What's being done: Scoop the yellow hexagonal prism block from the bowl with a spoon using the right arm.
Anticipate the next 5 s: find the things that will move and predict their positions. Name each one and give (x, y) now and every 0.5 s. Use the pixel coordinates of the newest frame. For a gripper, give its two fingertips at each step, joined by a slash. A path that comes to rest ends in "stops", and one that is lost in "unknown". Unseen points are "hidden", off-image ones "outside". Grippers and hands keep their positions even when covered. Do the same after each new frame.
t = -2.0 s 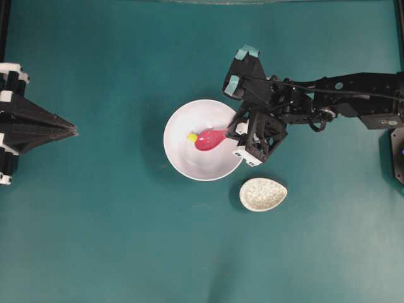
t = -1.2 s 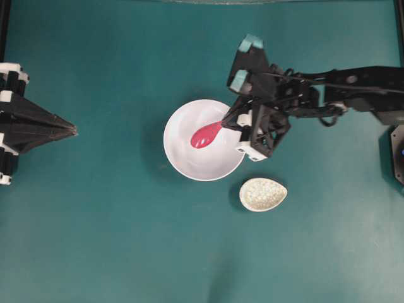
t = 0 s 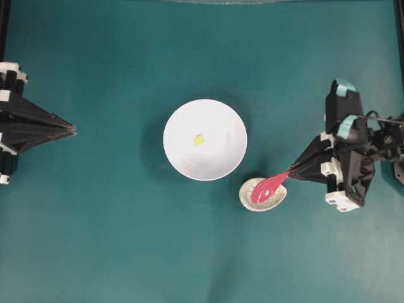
robot's right gripper: (293, 180)/(294, 164) (286, 184)/(288, 170) (284, 193)/(288, 162) (291, 192)/(292, 157) (292, 184)/(293, 145) (296, 172)/(297, 131) (302, 168)/(301, 124) (323, 178)/(313, 131) (335, 187)/(324, 139) (345, 200)/(329, 151) (354, 208)/(334, 163)

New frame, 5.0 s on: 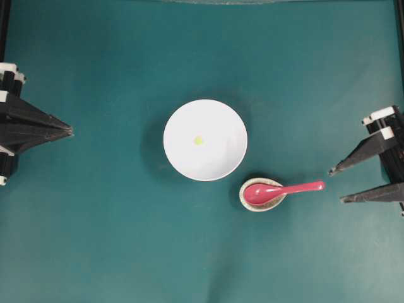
robot's right gripper: (354, 208)/(334, 163) (356, 198)/(340, 166) (322, 188)/(312, 161) (297, 195)/(289, 168) (305, 205)/(295, 175) (303, 201)/(296, 172) (307, 204)/(298, 175) (306, 205)/(297, 176) (303, 205)/(295, 176) (300, 203)/(292, 174) (298, 203)/(291, 174)

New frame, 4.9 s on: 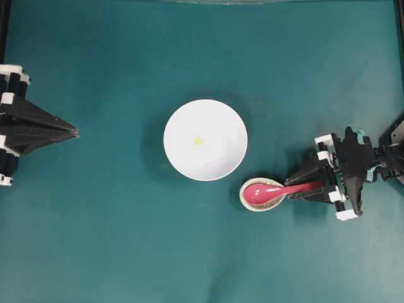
red spoon: (280, 191) (280, 191) (280, 191) (280, 191) (280, 191) (280, 191) (280, 191) (280, 191) (279, 190) (276, 187) (271, 182)

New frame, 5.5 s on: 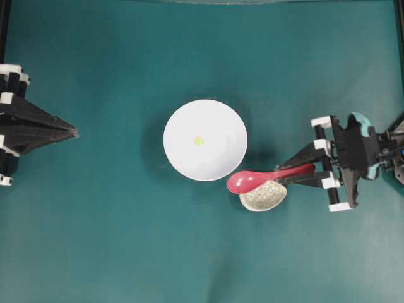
red spoon: (266, 178) (253, 164) (238, 141) (230, 134) (231, 135) (223, 136) (223, 139) (225, 140) (222, 139) (217, 137) (212, 132)
yellow hexagonal block: (198, 140) (198, 140) (198, 140) hidden (198, 140) (198, 140) (198, 140) (198, 140) (196, 140) (189, 137) (195, 141)
robot's right gripper: (286, 186)/(281, 162) (268, 173)/(264, 147) (256, 152)/(255, 127) (249, 141)/(252, 118) (248, 141)/(253, 120) (239, 145)/(245, 125) (240, 148)/(246, 128) (241, 149)/(247, 129) (237, 149)/(243, 130) (233, 147)/(238, 131) (231, 142)/(235, 126)

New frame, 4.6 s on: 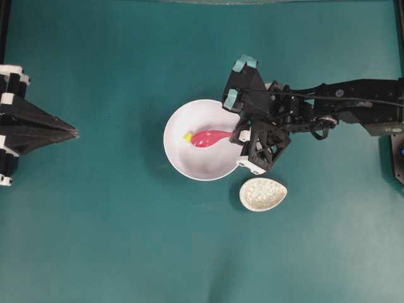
red spoon: (216, 136) (212, 131) (229, 128) (264, 140) (283, 179) (281, 199) (277, 196) (275, 189) stops
yellow hexagonal block: (187, 137) (196, 141) (202, 143) stops
robot's right gripper: (233, 146)/(238, 131) (231, 138)/(235, 122) (255, 136)/(258, 118) (293, 149)/(294, 130) (311, 187)/(310, 170) (306, 205)/(305, 188) (302, 200)/(301, 185) (300, 198)/(300, 176) (306, 203)/(304, 171) (313, 198)/(303, 161) (321, 192)/(312, 155)

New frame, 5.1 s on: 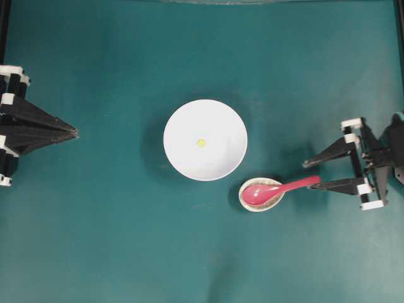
red spoon: (277, 189) (277, 189) (277, 189) (277, 189) (277, 189) (277, 189) (277, 189) (275, 185) (271, 174) (267, 154) (265, 142)
robot's right gripper: (317, 193)/(308, 157) (302, 198)/(294, 163) (300, 200)/(291, 166) (300, 203)/(291, 170) (299, 201)/(291, 172) (299, 201)/(292, 172) (298, 197)/(292, 177) (298, 192)/(293, 171) (291, 183)/(288, 161) (287, 162)/(286, 140) (284, 146)/(284, 124)

